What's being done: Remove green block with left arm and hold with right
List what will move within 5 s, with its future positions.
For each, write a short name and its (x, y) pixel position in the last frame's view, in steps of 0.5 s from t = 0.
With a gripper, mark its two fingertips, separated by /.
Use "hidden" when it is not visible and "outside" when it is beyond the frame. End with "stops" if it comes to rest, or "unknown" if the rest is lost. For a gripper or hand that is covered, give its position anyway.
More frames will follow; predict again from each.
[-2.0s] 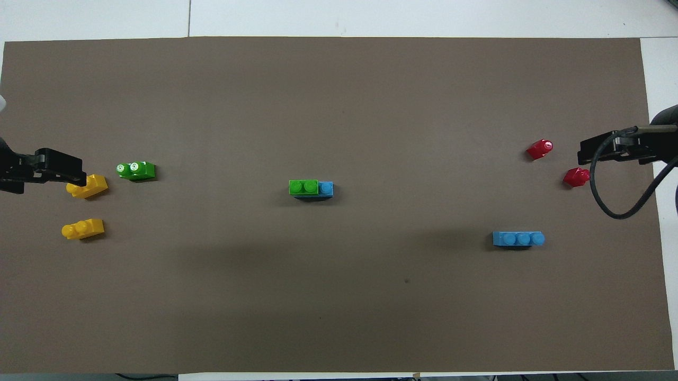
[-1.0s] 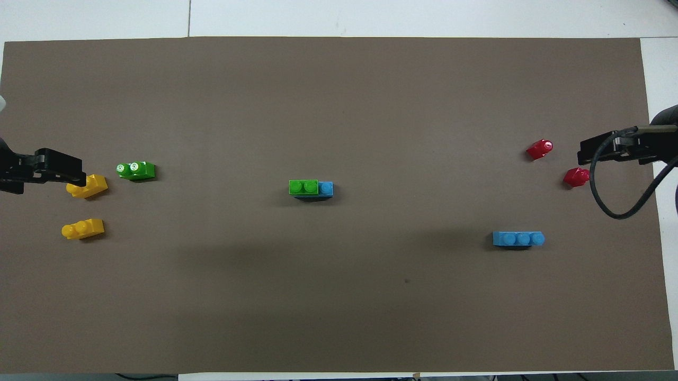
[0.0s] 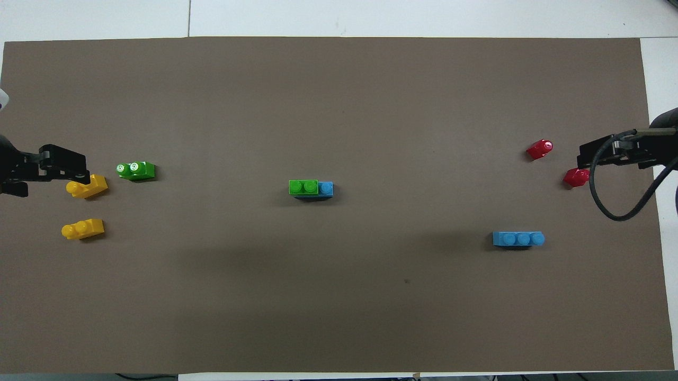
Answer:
robot's left gripper: (97, 178)/(40, 192) (157, 162)/(107, 188) (206, 150)/(175, 191) (236, 146)/(221, 191) (251, 148)/(249, 193) (273, 157)/(273, 199) (284, 165)/(290, 204) (293, 161)/(301, 200) (293, 158)/(303, 196) (294, 165)/(303, 203) (300, 171)/(308, 208)
robot's right gripper: (639, 162)/(582, 162) (609, 176)/(559, 151) (530, 191)/(499, 148) (455, 188)/(440, 143) (402, 187)/(395, 143) (378, 192)/(374, 151) (353, 202)/(349, 163) (339, 206)/(336, 168) (333, 206)/(331, 169) (331, 207)/(329, 170) (328, 206)/(326, 172)

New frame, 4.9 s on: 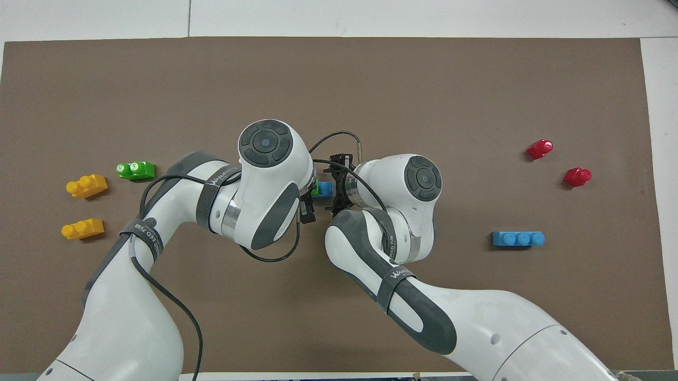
green block: (303, 187) (303, 187) (303, 187) (301, 187) (288, 188) (248, 193) (168, 208) (125, 222) (131, 223) (134, 225) (136, 225)
long blue block: (311, 189) (311, 189) (311, 189) (311, 189) (311, 189) (320, 181) (379, 141) (464, 151) (478, 181) (486, 184) (492, 187)
robot's left gripper: (300, 171)/(308, 208) (300, 174)/(308, 210) (302, 175)/(310, 211) (303, 181)/(306, 196) (286, 179)/(287, 194) (229, 189)/(223, 205) (155, 206)/(141, 216) (134, 220)/(119, 223) (139, 224)/(124, 225) (143, 225)/(128, 227) (145, 224)/(130, 228)
robot's right gripper: (328, 205)/(326, 172) (323, 204)/(322, 174) (318, 196)/(318, 183) (317, 196)/(317, 182) (317, 196)/(317, 182) (320, 180)/(320, 165) (407, 137)/(408, 122) (468, 160)/(468, 146) (482, 188)/(481, 175) (493, 192)/(492, 178) (494, 196)/(493, 182)

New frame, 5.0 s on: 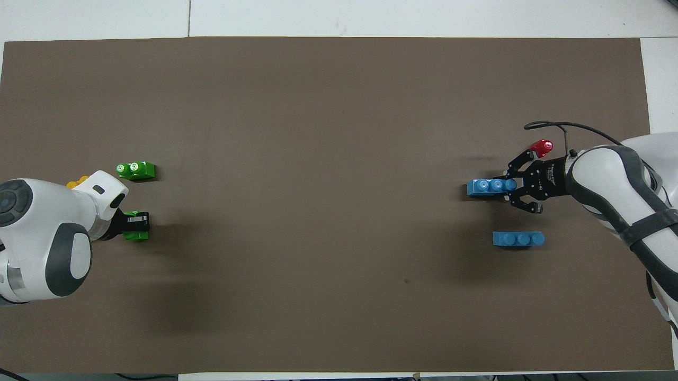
robot's left gripper: (145, 224)/(130, 228) (153, 219)/(116, 228) (126, 201)/(83, 211) (90, 206)/(40, 218) (71, 188)/(18, 201) (80, 168)/(27, 180) (83, 171)/(31, 184) (84, 174)/(31, 188) (83, 170)/(30, 184) (78, 167)/(24, 180) (78, 164)/(24, 177)
robot's right gripper: (494, 196)/(493, 182) (493, 199)/(491, 182) (497, 196)/(493, 161) (527, 171)/(520, 132) (574, 158)/(545, 124) (613, 153)/(565, 141) (628, 157)/(577, 154) (635, 154)/(581, 152) (644, 154)/(589, 152) (653, 161)/(596, 159) (659, 158)/(602, 157)

